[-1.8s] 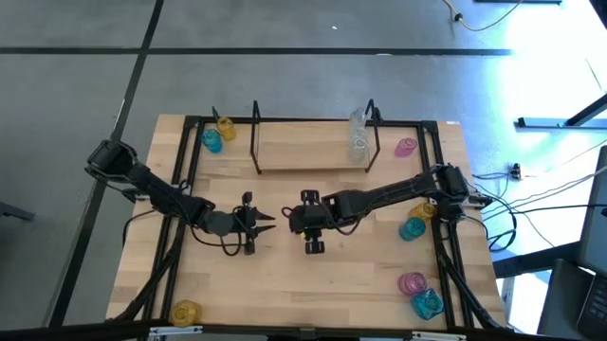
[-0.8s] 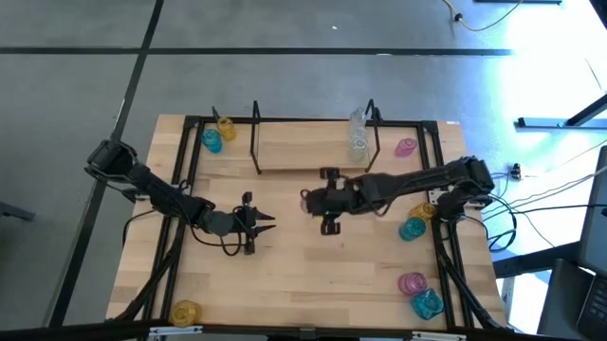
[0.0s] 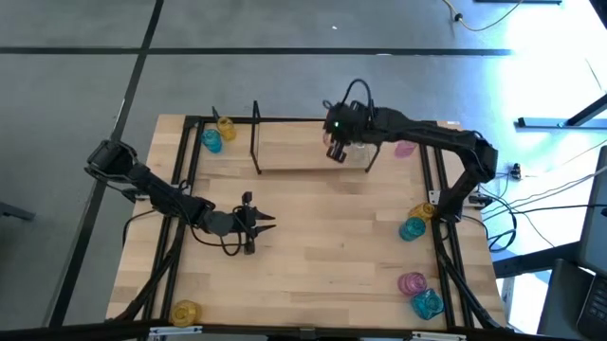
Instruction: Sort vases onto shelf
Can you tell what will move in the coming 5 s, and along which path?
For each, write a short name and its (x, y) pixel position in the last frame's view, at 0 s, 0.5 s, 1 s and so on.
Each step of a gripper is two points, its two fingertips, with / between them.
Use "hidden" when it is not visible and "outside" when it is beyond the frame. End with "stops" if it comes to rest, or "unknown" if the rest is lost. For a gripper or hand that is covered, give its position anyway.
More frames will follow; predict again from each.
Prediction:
small round pink vase: (331, 137) (332, 127) (334, 122) (337, 122) stops
robot's right gripper: (336, 132)/(336, 132) (340, 116)/(340, 116) (337, 115)/(337, 115) (338, 119)/(338, 119) (338, 120)/(338, 120) (339, 120)/(339, 119) (338, 122)/(341, 117) (340, 121)/(344, 113) (356, 117)/(360, 109) (388, 119)/(393, 113) (406, 128)/(412, 125)

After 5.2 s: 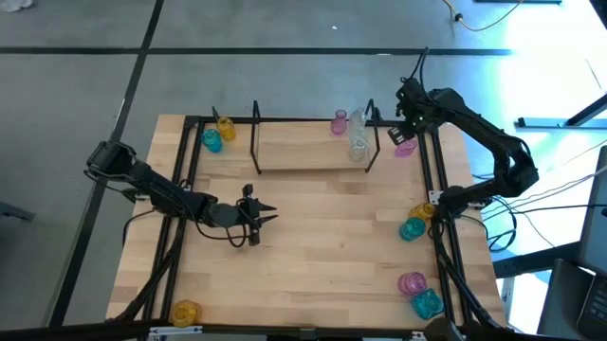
slim pink vase: (406, 148) (406, 148) (406, 148) (406, 148) (406, 148) (401, 135) (396, 123) (383, 118) (359, 125) (344, 137) (338, 145)
robot's right gripper: (406, 134)/(412, 130) (404, 139)/(410, 136) (403, 145)/(409, 142) (403, 146)/(408, 143) (407, 145)/(407, 144) (410, 137)/(410, 137) (406, 122)/(406, 122) (396, 109)/(396, 109) (370, 116)/(370, 116) (350, 134)/(350, 134) (343, 141)/(343, 141)

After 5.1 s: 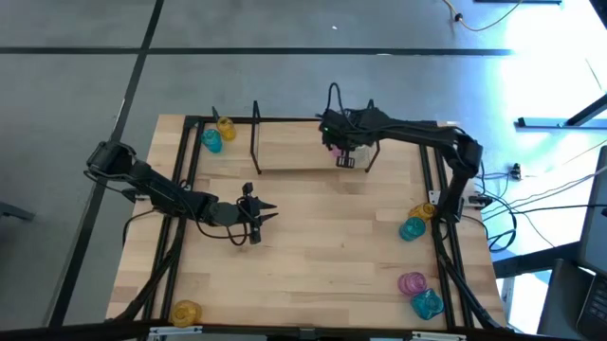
robot's left gripper: (277, 208)/(278, 213) (277, 208)/(278, 213) (277, 208)/(278, 213) (277, 208)/(278, 214) (278, 209)/(278, 215) (278, 210)/(278, 215) (278, 209)/(279, 215) (278, 219)/(278, 225) stops
robot's right gripper: (343, 141)/(343, 141) (339, 141)/(339, 141) (341, 138)/(341, 138) (341, 137)/(341, 137) (340, 140)/(341, 134) (338, 184)/(339, 177) (370, 230)/(370, 223) (407, 277)/(411, 272) (416, 288)/(420, 283) stops

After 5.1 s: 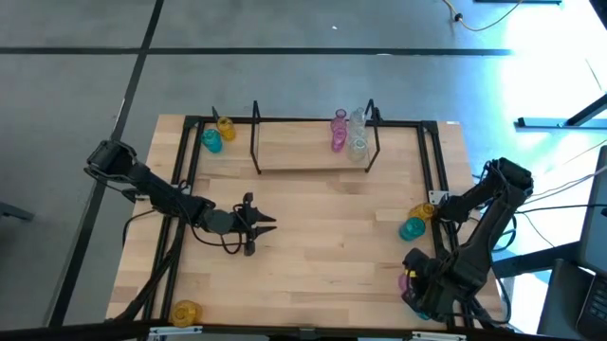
ribbed pink vase: (413, 283) (399, 278) (385, 273) (367, 250) (346, 219) (340, 193) (338, 169) (339, 159) stops
robot's right gripper: (416, 285)/(420, 281) (416, 282)/(417, 281) (397, 273)/(397, 273) (378, 252)/(378, 251) (357, 219)/(357, 218) (345, 185)/(345, 184) (344, 162)/(344, 162) (345, 151)/(345, 151) (345, 150)/(345, 150) stops

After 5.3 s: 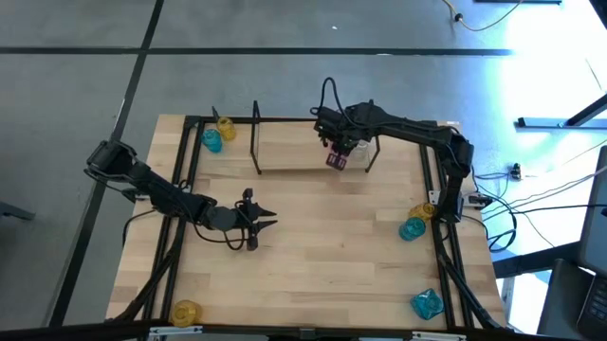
robot's left gripper: (277, 215)/(278, 221) (277, 215)/(278, 221) (277, 215)/(278, 221) (278, 213)/(279, 218) (276, 213)/(276, 225) (236, 179)/(241, 190) (214, 143)/(221, 152) (211, 129)/(219, 136) (209, 132)/(216, 139) stops
robot's right gripper: (340, 147)/(341, 144) (343, 147)/(347, 140) (339, 169)/(341, 161) (338, 221)/(338, 213) (334, 251)/(333, 243) (334, 252)/(333, 244) (333, 250)/(332, 242) (333, 248)/(332, 240) (328, 233)/(328, 225) stops

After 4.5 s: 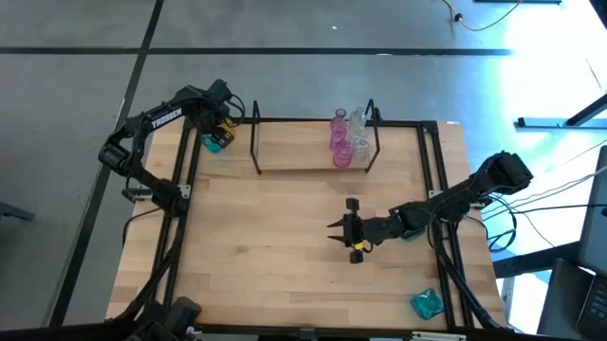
teal glass vase: (211, 140) (211, 140) (212, 140) (213, 138) (213, 134) (230, 120) (248, 109) (273, 113) (293, 117) (312, 122) (319, 125)
robot's left gripper: (210, 133)/(218, 140) (211, 135)/(216, 139) (212, 137)/(216, 140) (212, 140)/(212, 141) (211, 132)/(211, 133) (224, 116)/(224, 117) (241, 108)/(242, 109) (269, 107)/(270, 109) (298, 111)/(298, 112) (308, 119)/(308, 121) (314, 122)/(314, 123)

